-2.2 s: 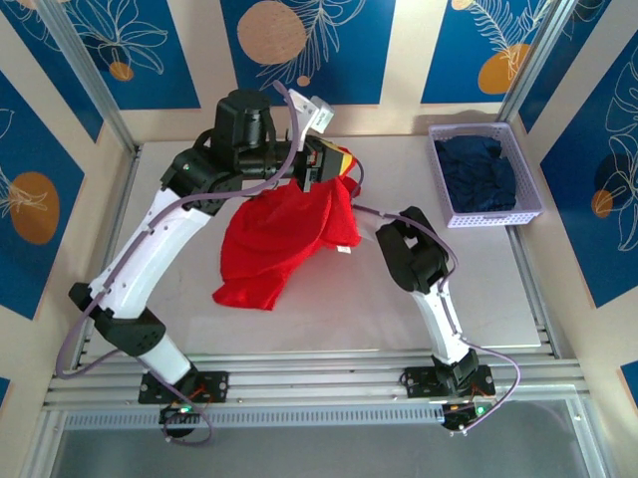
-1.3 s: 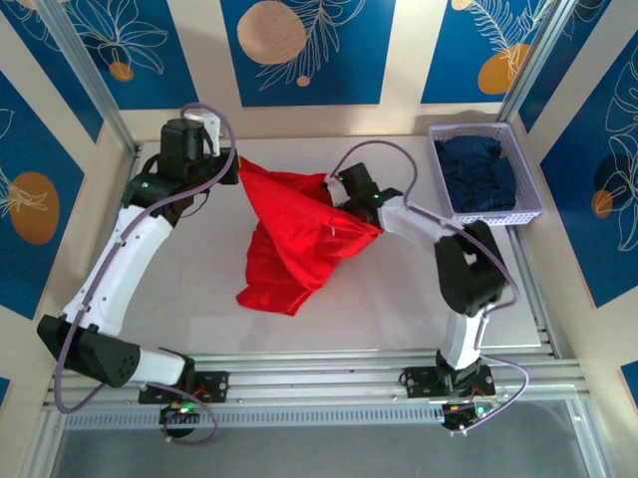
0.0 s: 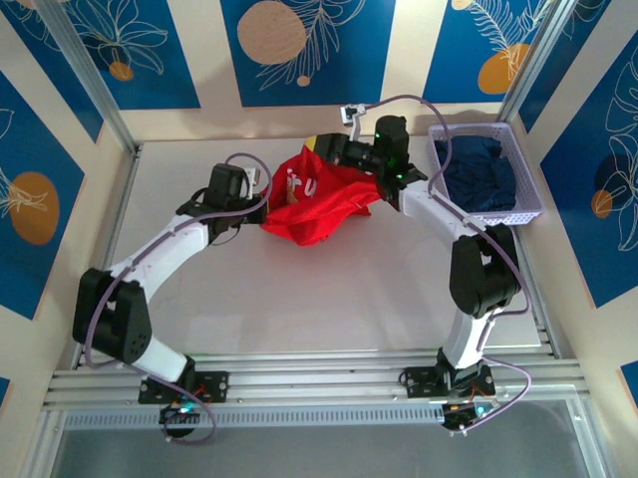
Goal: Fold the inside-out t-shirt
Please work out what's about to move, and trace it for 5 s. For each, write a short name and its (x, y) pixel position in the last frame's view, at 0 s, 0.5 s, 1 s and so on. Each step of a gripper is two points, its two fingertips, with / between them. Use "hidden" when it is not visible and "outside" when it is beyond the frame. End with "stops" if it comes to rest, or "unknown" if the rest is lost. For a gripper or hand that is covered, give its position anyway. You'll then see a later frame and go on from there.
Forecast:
red t-shirt: (321, 195) (318, 201) (313, 209) (312, 215) (313, 222) (313, 222) (313, 221) (294, 201) (310, 211) (326, 221) (340, 229)
robot's left gripper: (265, 207)/(265, 207) (242, 217)/(242, 217) (216, 219)/(216, 219) (214, 234)/(230, 226) (271, 184)/(292, 182) (307, 186)/(321, 186) (318, 166)/(318, 166) (248, 121)/(248, 121) (215, 136)/(215, 136) (224, 146)/(224, 146) (237, 242)/(247, 239)
robot's right gripper: (306, 142)/(307, 142) (327, 125)/(327, 125) (363, 131)/(363, 131) (345, 155)/(345, 155) (336, 159)/(336, 159) (336, 159)/(336, 159) (343, 168)/(343, 168) (369, 171)/(369, 171) (403, 164)/(403, 164) (408, 119)/(409, 119) (330, 188)/(330, 188)

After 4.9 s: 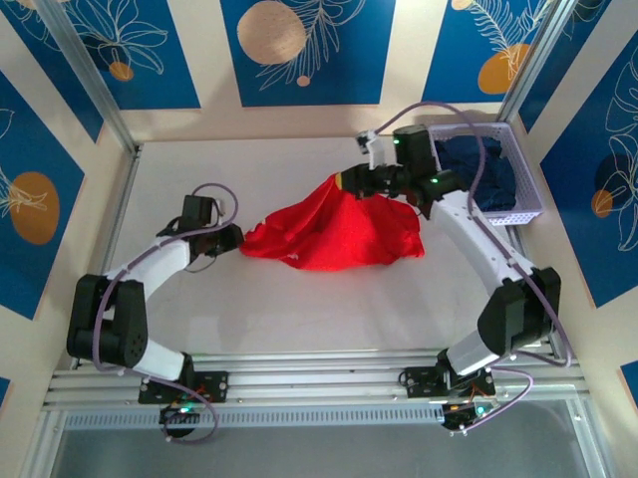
red t-shirt: (339, 229) (343, 230) (345, 231) (348, 230) (339, 240) (337, 241) (327, 235) (332, 241) stops
robot's left gripper: (236, 239)/(242, 237) (276, 250)/(292, 250) (291, 254)/(307, 255) (294, 237)/(295, 237) (278, 223)/(280, 223) (275, 224)/(276, 224) (253, 218)/(254, 218) (264, 226)/(265, 226) stops
robot's right gripper: (338, 179)/(338, 178) (325, 193)/(325, 193) (326, 192)/(327, 192) (343, 186)/(343, 186) (348, 196)/(364, 187) (316, 262)/(331, 252) (348, 233)/(349, 233) (332, 259)/(343, 252) (313, 266)/(320, 257) (298, 294)/(305, 280) (310, 266)/(321, 254)

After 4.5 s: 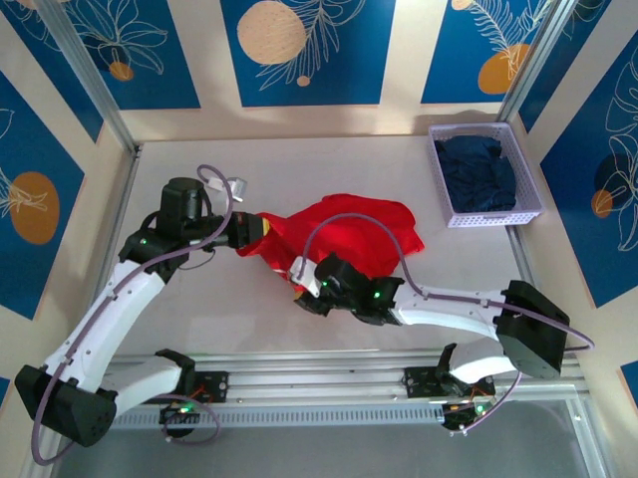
red t-shirt: (333, 241) (333, 241) (331, 240) (324, 240) (317, 240) (323, 242) stops
robot's left gripper: (266, 224)/(267, 224) (266, 224)/(267, 224) (266, 224)/(267, 224) (260, 220)/(261, 220) (238, 220)/(256, 220) (279, 247)/(296, 255) (307, 240)/(307, 240) (303, 228)/(303, 228) (301, 229)/(301, 229) (279, 223)/(279, 223) (274, 233)/(274, 233)
robot's right gripper: (298, 293)/(306, 279) (309, 269)/(319, 256) (312, 249)/(321, 242) (314, 233)/(314, 232) (315, 230)/(316, 230) (316, 230)/(317, 230) (321, 231)/(321, 231) (334, 228)/(342, 224) (319, 260)/(329, 251) (333, 239)/(333, 239) (324, 242)/(328, 240)

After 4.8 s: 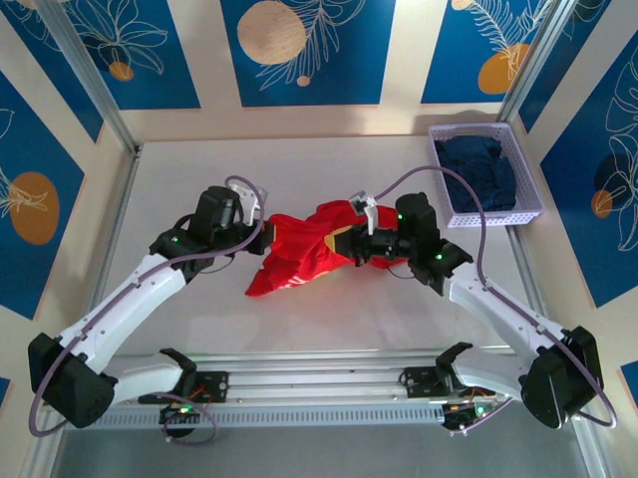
robot's left gripper: (272, 229)/(272, 229) (278, 228)/(278, 228) (280, 229)/(280, 229) (280, 230)/(280, 230) (263, 226)/(265, 227) (264, 238)/(276, 243) (294, 238)/(305, 245) (304, 238)/(304, 238) (297, 232)/(297, 232) (302, 248)/(302, 248) (298, 240)/(306, 248)
robot's right gripper: (327, 238)/(327, 238) (319, 251)/(329, 241) (310, 243)/(319, 234) (314, 242)/(317, 239) (319, 226)/(319, 226) (317, 226)/(317, 226) (318, 226)/(318, 226) (322, 225)/(322, 225) (317, 232)/(317, 231) (328, 222)/(328, 221) (320, 225)/(321, 225)

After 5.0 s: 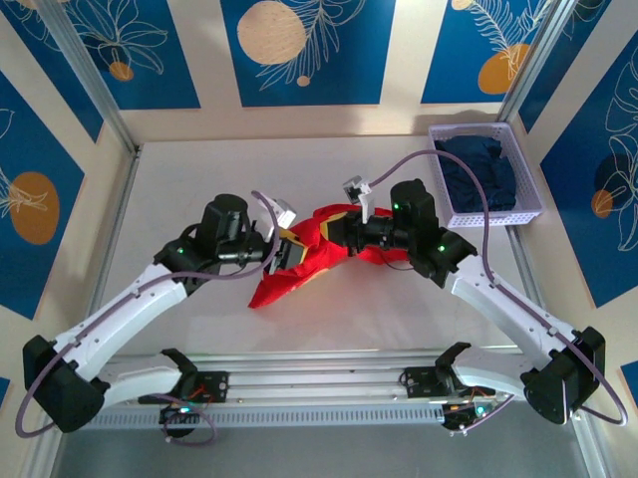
robot's left gripper: (298, 240)/(306, 248) (293, 235)/(308, 250) (305, 236)/(313, 244) (314, 231)/(314, 231) (310, 232)/(310, 232) (309, 232)/(309, 232) (309, 233)/(309, 233) (303, 227)/(303, 227) (283, 235)/(298, 243) (299, 236)/(307, 242) (284, 235)/(284, 235)
robot's right gripper: (320, 225)/(321, 225) (322, 226)/(322, 226) (322, 226)/(322, 226) (326, 226)/(332, 221) (330, 239)/(336, 232) (312, 251)/(317, 241) (310, 251)/(313, 247) (318, 241)/(318, 241) (322, 218)/(322, 218) (322, 217)/(322, 217) (346, 205)/(346, 205)

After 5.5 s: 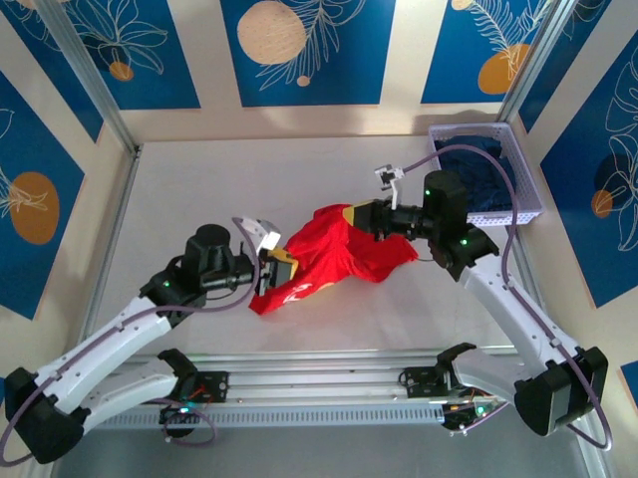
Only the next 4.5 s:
robot's left gripper: (291, 257)/(297, 263) (285, 246)/(298, 259) (306, 252)/(322, 271) (308, 247)/(318, 258) (308, 262)/(308, 262) (308, 280)/(308, 280) (285, 250)/(285, 250) (264, 247)/(264, 247) (261, 238)/(261, 238) (259, 240)/(259, 240)
robot's right gripper: (345, 211)/(345, 211) (345, 230)/(346, 230) (348, 251)/(348, 251) (349, 252)/(349, 252) (355, 248)/(355, 248) (365, 238)/(365, 238) (356, 244)/(357, 244) (328, 257)/(329, 257) (311, 244)/(311, 244) (324, 236)/(324, 236)

